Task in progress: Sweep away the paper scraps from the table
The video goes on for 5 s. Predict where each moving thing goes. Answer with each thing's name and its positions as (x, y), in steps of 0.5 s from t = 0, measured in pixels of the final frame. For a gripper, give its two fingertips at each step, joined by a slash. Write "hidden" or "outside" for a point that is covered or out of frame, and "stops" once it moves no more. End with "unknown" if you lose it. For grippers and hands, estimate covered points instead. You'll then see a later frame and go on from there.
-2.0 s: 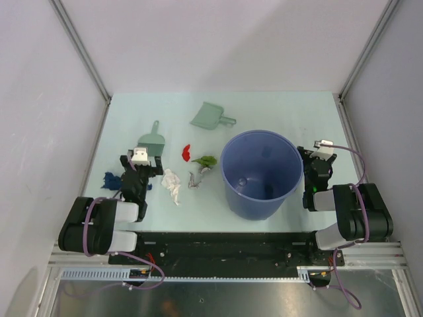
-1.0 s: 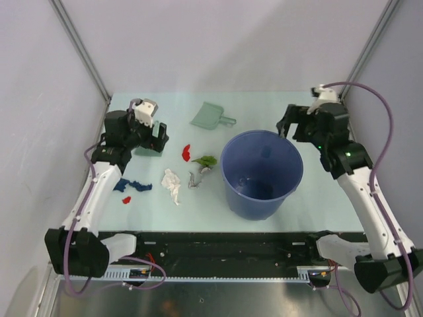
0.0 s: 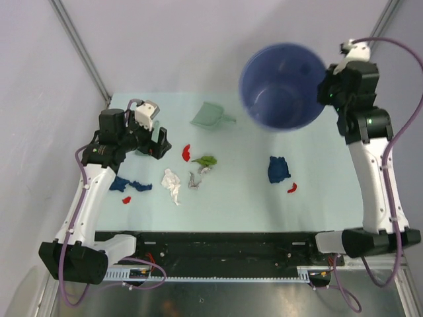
blue plastic bin: (283, 87) (308, 96) (311, 93) stops
green dustpan: (211, 116) (211, 116) (211, 116) (211, 116) (211, 116) (211, 116) (211, 116) (218, 133) (232, 165) (234, 186) (228, 193)
robot's left gripper: (151, 134)/(171, 145) (151, 137)/(170, 148) (152, 141)/(171, 152) (152, 146)/(171, 156) (152, 148)/(170, 158) (149, 150)/(168, 159) (148, 150)/(168, 159) (148, 149)/(167, 158) (148, 118)/(165, 123) (146, 127)/(160, 130) (159, 130)/(159, 130)
robot's right gripper: (320, 86)/(321, 87) (338, 96)/(339, 96) (328, 78)/(351, 88) (241, 80)/(261, 65) (223, 114)/(238, 104) (220, 125)/(233, 113) (223, 129)/(230, 122) (234, 141)/(238, 138) (247, 187)/(251, 184) (251, 202)/(256, 199) (241, 218)/(255, 209)

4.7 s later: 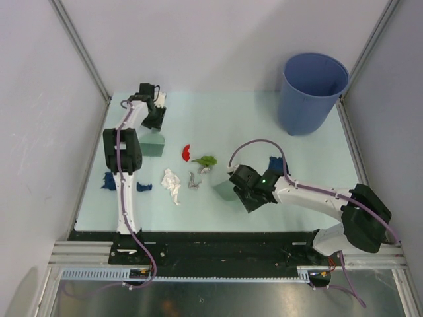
green dustpan: (231, 192) (225, 194) stops
green hand brush: (151, 142) (156, 131) (168, 140) (187, 180) (188, 205) (188, 205) (188, 205) hidden hidden (204, 182) (201, 172)
green paper scrap: (206, 160) (206, 160) (206, 160) (207, 159) (211, 152) stops
twisted grey paper scrap: (194, 181) (194, 181) (194, 181) (196, 181) (204, 182) hidden hidden (201, 181) (190, 180) hidden (189, 174)
robot's left gripper: (153, 129)/(160, 131) (161, 131)/(161, 131) (174, 98)/(174, 98) (201, 133)/(201, 133) (194, 156)/(200, 168) (204, 202)/(199, 220) (195, 213)/(176, 228) (192, 221)/(176, 230) (189, 221)/(184, 224) (203, 209)/(203, 209) (215, 171)/(215, 172)
robot's right gripper: (248, 209)/(253, 206) (239, 216)/(258, 203) (206, 165)/(226, 151) (209, 106)/(225, 103) (220, 125)/(239, 123) (233, 150)/(254, 146) (236, 159)/(257, 154) (235, 163)/(255, 158) (234, 164)/(254, 159) (236, 162)/(256, 158) (244, 153)/(265, 148)

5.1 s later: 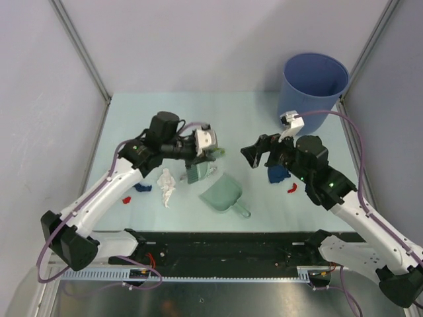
green dustpan: (225, 194) (225, 194) (225, 194) (225, 194) (225, 194) (225, 194) (225, 194) (225, 191) (245, 164) (309, 128) (327, 124)
green hand brush: (200, 168) (197, 154) (207, 162) (214, 187) (212, 196) (184, 176) (149, 149) (148, 149) (161, 153) hidden (307, 178)
robot's left gripper: (215, 157)/(215, 157) (206, 129)/(206, 130) (198, 129)/(213, 145) (199, 159)/(200, 181) (203, 179)/(203, 184) (191, 163)/(191, 163) (149, 139)/(149, 139) (147, 140)/(147, 140) (161, 143)/(161, 143) (252, 166)/(252, 166) (303, 178)/(303, 178)
robot's right gripper: (241, 150)/(262, 144) (198, 158)/(214, 146) (209, 160)/(209, 159) (224, 192)/(223, 191) (219, 197)/(219, 196) (220, 183)/(232, 164) (230, 204)/(249, 191) (237, 216)/(243, 211) (254, 186)/(258, 184) (305, 156)/(310, 156) (321, 154)/(326, 155)

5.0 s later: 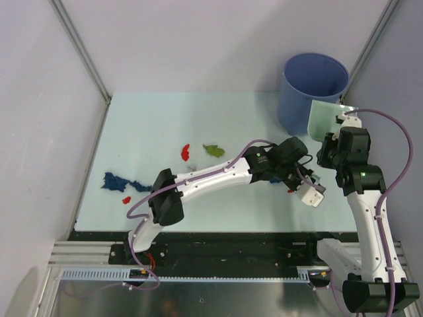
green dustpan: (328, 124) (325, 124) (323, 125) (324, 125) (325, 125) (321, 130) (286, 157) (267, 179) (257, 185) (255, 178) (251, 181)
green hand brush: (307, 178) (301, 187) (269, 175) (291, 155) (289, 173) (275, 172) (253, 154) (238, 134) (237, 134) (246, 158) (246, 156)
dark blue crumpled scrap: (278, 170) hidden (231, 168) (261, 177) (262, 179) (256, 176) (239, 159) (237, 157) (239, 158) (248, 177) (239, 180)
small red paper scrap: (292, 188) hidden (284, 186) (284, 186) hidden hidden hidden hidden hidden hidden hidden
robot's left gripper: (306, 179)/(306, 179) (294, 192)/(294, 192) (254, 178)/(254, 178) (292, 147)/(292, 147) (298, 180)/(298, 180) (273, 155)/(273, 155) (249, 135)/(249, 135) (237, 113)/(237, 113) (238, 121)/(238, 121) (248, 142)/(248, 142) (244, 138)/(244, 138)
robot's right gripper: (320, 154)/(326, 155) (318, 154)/(324, 155) (316, 155)/(321, 155) (316, 155)/(321, 156) (318, 155)/(323, 156) (316, 159)/(322, 159) (286, 185)/(291, 185) (269, 209)/(274, 209) (266, 207)/(270, 206) (264, 199)/(268, 198) (257, 203)/(261, 201)

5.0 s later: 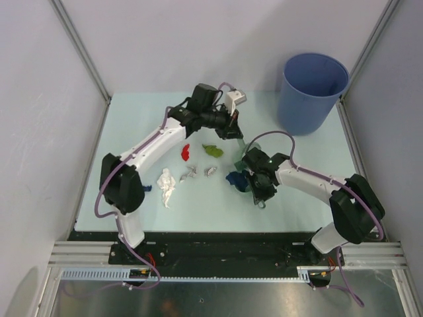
green dustpan: (251, 181) (252, 181) (250, 154) (267, 70) (334, 44) (342, 45) (334, 38) (269, 80) (240, 167) (236, 168) (234, 168)
green hand brush: (246, 155) (237, 145) (196, 128) (187, 142) (185, 144) (185, 144) (185, 144) (187, 141) (190, 140) (198, 139) (205, 135)
dark blue crumpled scrap: (239, 180) (241, 179) (239, 153) (262, 70) (322, 48) hidden hidden hidden hidden hidden hidden
green paper scrap: (213, 151) (213, 151) (213, 151) (213, 151) (213, 151) (213, 151) (213, 151) (213, 151) (213, 151) (216, 152) (233, 162)
robot's left gripper: (242, 136)/(242, 136) (231, 127)/(231, 127) (190, 114)/(190, 114) (182, 128)/(182, 128) (180, 130)/(180, 130) (180, 131)/(180, 131) (180, 130)/(180, 130) (181, 126)/(181, 126) (186, 122)/(186, 122) (200, 123)/(200, 123) (213, 128)/(213, 128)
robot's right gripper: (257, 202)/(261, 201) (259, 202)/(264, 201) (259, 177)/(264, 175) (277, 99)/(283, 98) (343, 69)/(348, 65) (365, 64)/(367, 60) (362, 53)/(367, 50) (271, 124)/(275, 122) (259, 186)/(263, 183) (254, 182)/(258, 179) (250, 184)/(253, 182)

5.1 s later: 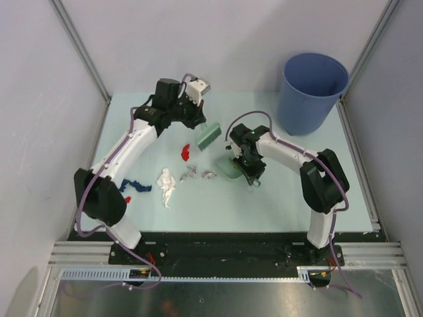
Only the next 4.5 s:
green dustpan: (233, 168) (260, 120) (317, 60) (351, 52) (349, 50) (352, 44) (279, 54) (241, 141) (232, 183) (230, 185)
green hand brush: (208, 134) (188, 126) (177, 138) (173, 140) (172, 140) (172, 140) (171, 140) (171, 144) (168, 148) (165, 151)
green paper scrap: (238, 164) (261, 121) (291, 73) hidden hidden hidden hidden hidden hidden hidden
robot's left gripper: (206, 120)/(206, 120) (184, 114)/(184, 114) (176, 127)/(176, 127) (172, 129)/(172, 129) (172, 129)/(172, 129) (172, 129)/(172, 129) (169, 129)/(169, 129) (169, 132)/(169, 132) (165, 135)/(165, 135) (161, 137)/(161, 137)
robot's right gripper: (251, 183)/(255, 181) (264, 147)/(268, 145) (336, 83)/(342, 81) (359, 88)/(361, 83) (368, 72)/(370, 68) (369, 69)/(373, 65) (297, 84)/(302, 80) (257, 176)/(261, 174) (254, 199)/(258, 196) (252, 200)/(255, 197)

